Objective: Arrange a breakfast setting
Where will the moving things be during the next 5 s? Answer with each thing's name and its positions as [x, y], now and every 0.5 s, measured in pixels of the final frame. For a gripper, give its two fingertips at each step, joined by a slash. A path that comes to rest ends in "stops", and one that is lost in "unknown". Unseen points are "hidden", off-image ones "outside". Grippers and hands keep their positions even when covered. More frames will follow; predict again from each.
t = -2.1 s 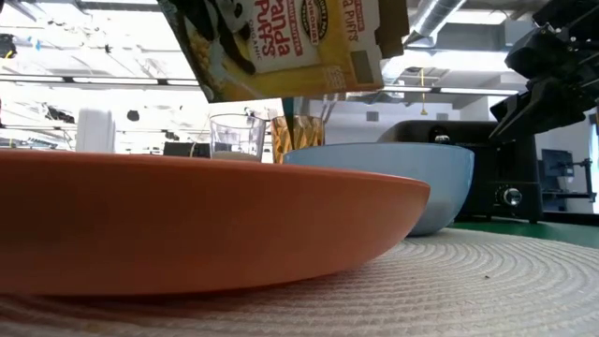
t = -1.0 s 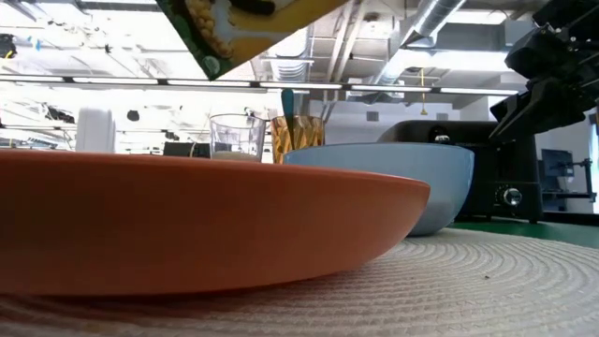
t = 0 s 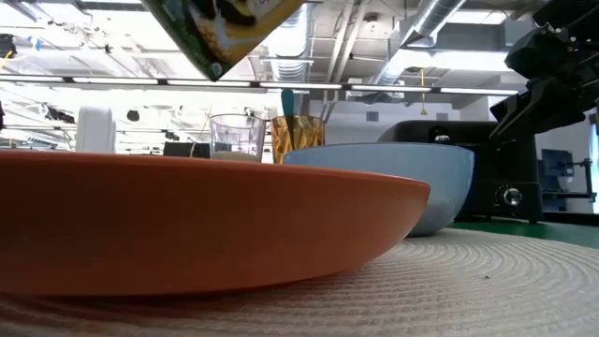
yellow Panda Puffs cereal box: [220, 19] [195, 36] [170, 53] [148, 75] [143, 102] [147, 116] [147, 119] [143, 120] [145, 120] [152, 120] [157, 120]
robot's left gripper: [193, 15]/[207, 19] [180, 52]/[200, 56] [149, 87]/[174, 90] [133, 120]/[158, 120] [125, 148]/[151, 149] [128, 168]/[154, 168] [125, 172]/[151, 172] [124, 175]/[150, 175] [123, 180]/[152, 178] [123, 191]/[161, 191] [126, 191]/[166, 190]

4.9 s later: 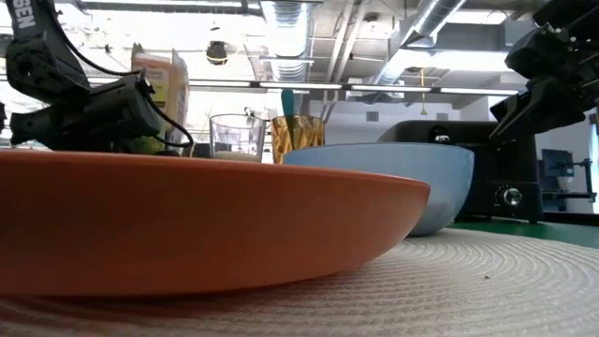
robot's left gripper: [129, 192]/[168, 191] [124, 198]/[163, 198] [117, 205]/[155, 202] [124, 206]/[160, 189] [165, 157]/[185, 112] [192, 99]/[199, 46] [206, 35]/outside outside outside [220, 1]/outside [220, 5]/outside
robot's right gripper: [497, 139]/[489, 142] [497, 139]/[489, 142] [497, 139]/[489, 142] [497, 139]/[489, 142] [497, 139]/[489, 142] [497, 139]/[489, 142] [497, 139]/[489, 142] [497, 139]/[489, 142] [497, 139]/[489, 142] [491, 136]/[482, 137] [480, 140]/[474, 139]

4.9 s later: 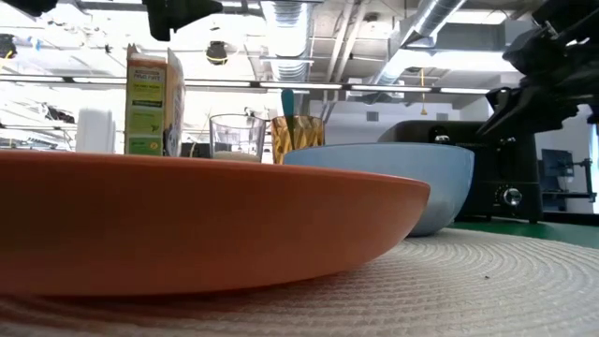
robot's left gripper: [220, 5]/outside [220, 5]/outside [220, 5]/outside [220, 6]/outside [220, 6]/outside [218, 10]/outside [218, 10]/outside [218, 10]/outside [218, 10]/outside [218, 13]/outside [219, 24]/outside
robot's right gripper: [481, 139]/[474, 139] [481, 142]/[473, 139] [481, 142]/[473, 139] [444, 76]/[441, 81] [443, 29]/[439, 39] [442, 15]/[438, 26] outside outside outside [395, 60]/[405, 68] [409, 115]/[422, 118]

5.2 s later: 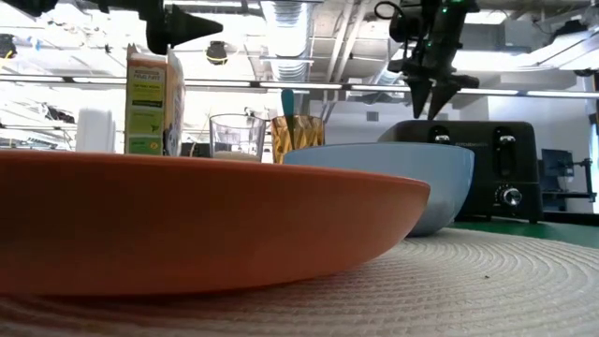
bagel half: hidden hidden hidden hidden hidden hidden hidden [431, 131] [431, 122] [431, 116] [434, 114]
robot's right gripper: [414, 120]/[427, 123] [415, 133]/[429, 134] [419, 134]/[433, 135] [422, 142]/[436, 142] [419, 141]/[428, 141] [421, 140]/[428, 141] [421, 140]/[429, 140] [422, 129]/[429, 129] [422, 107]/[429, 107] [424, 105]/[430, 106] [428, 106]/[434, 106]

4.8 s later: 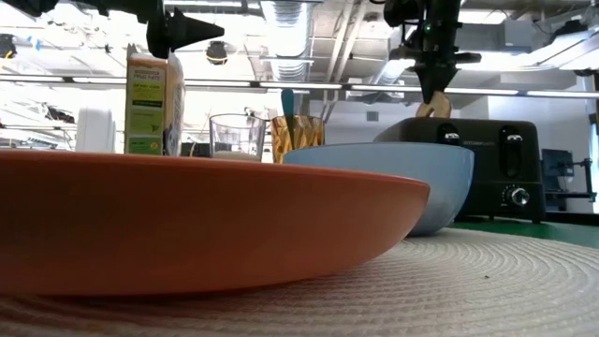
bagel half: [432, 115] [435, 113] [440, 96] [419, 68] [398, 40] [343, 7] hidden hidden hidden hidden hidden
robot's left gripper: [223, 30]/outside [223, 29]/outside [223, 29]/outside [223, 29]/outside [222, 30]/outside [222, 33]/outside [221, 40]/[229, 10] [223, 30]/outside [215, 18]/outside [216, 22]/outside [216, 22]/outside
robot's right gripper: [427, 106]/[433, 106] [430, 103]/[436, 103] [436, 84]/[442, 85] [421, 62]/[427, 64] [398, 28]/[403, 34] outside outside outside outside outside outside

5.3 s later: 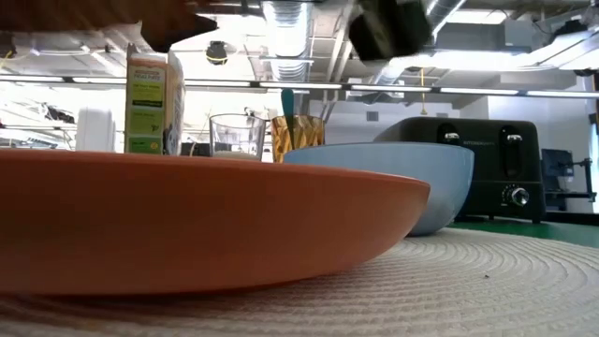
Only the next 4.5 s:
bagel half: [89, 9] [131, 82] [195, 124] [182, 135] hidden hidden hidden hidden hidden hidden
robot's left gripper: [215, 24]/outside [214, 32]/outside [214, 32]/outside [214, 32]/outside [214, 32]/outside [212, 40]/[197, 8] [199, 77]/[187, 48] [202, 71]/[190, 41] [202, 71]/[191, 42] [190, 88]/[171, 56]
robot's right gripper: outside/[213, 10] [204, 46]/[227, 74] [204, 86]/[228, 112] [198, 74]/[232, 112] [173, 12]/[245, 103] outside/[267, 72] outside/[306, 52] outside/[295, 38] outside/[323, 84] outside/[325, 83]

